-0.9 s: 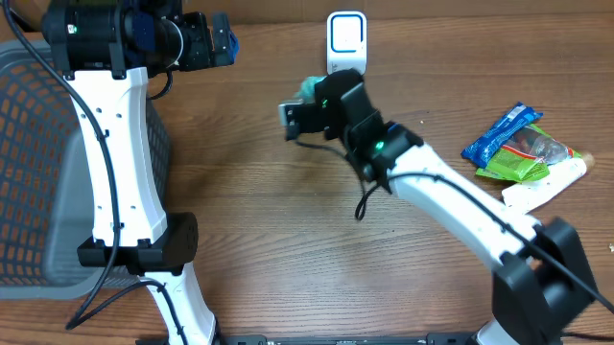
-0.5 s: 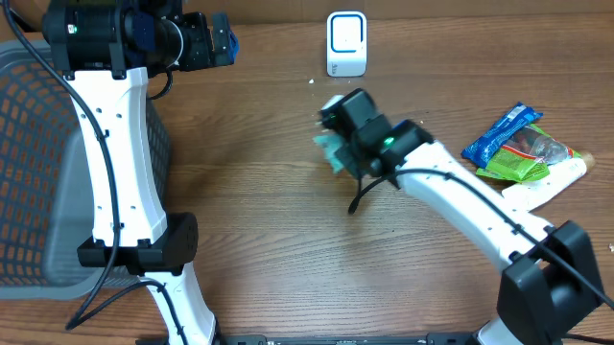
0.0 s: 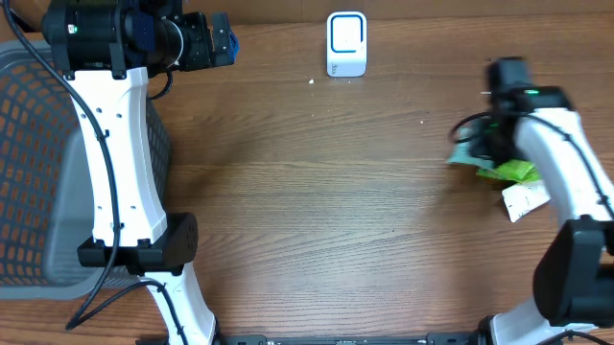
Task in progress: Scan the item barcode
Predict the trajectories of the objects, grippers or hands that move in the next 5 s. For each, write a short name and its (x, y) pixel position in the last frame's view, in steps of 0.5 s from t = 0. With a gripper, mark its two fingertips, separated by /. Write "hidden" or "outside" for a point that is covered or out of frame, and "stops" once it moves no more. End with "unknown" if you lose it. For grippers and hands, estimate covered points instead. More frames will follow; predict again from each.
light teal packet: (475, 149) (501, 158) stops
robot's left gripper: (179, 57)/(234, 46) (179, 57)/(233, 46) (179, 58)/(233, 46) (179, 57)/(233, 46) (179, 58)/(233, 46) (179, 58)/(234, 46) (179, 58)/(233, 46) (179, 58)/(233, 46) (179, 57)/(233, 46) (179, 58)/(234, 46) (175, 89)/(231, 77)
robot's right gripper: (493, 152)/(493, 152) (488, 124)/(523, 152) (461, 74)/(461, 109) (468, 70)/(482, 110) (452, 100)/(498, 123) (476, 138)/(525, 146) (460, 187)/(503, 190) stops

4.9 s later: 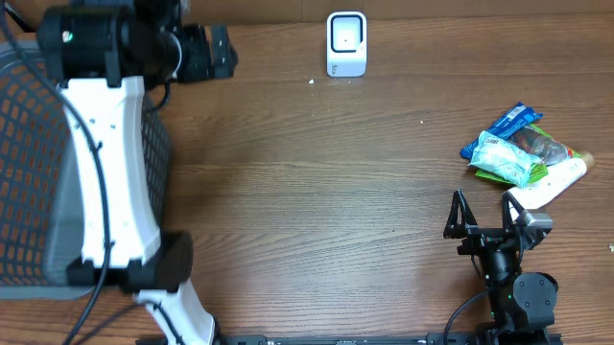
robot's left gripper: (178, 71)/(233, 60) (162, 164)/(223, 154) (162, 231)/(222, 224) (161, 204)/(221, 205) (177, 191)/(232, 197) (174, 196)/(228, 203) (167, 201)/(221, 204) stops

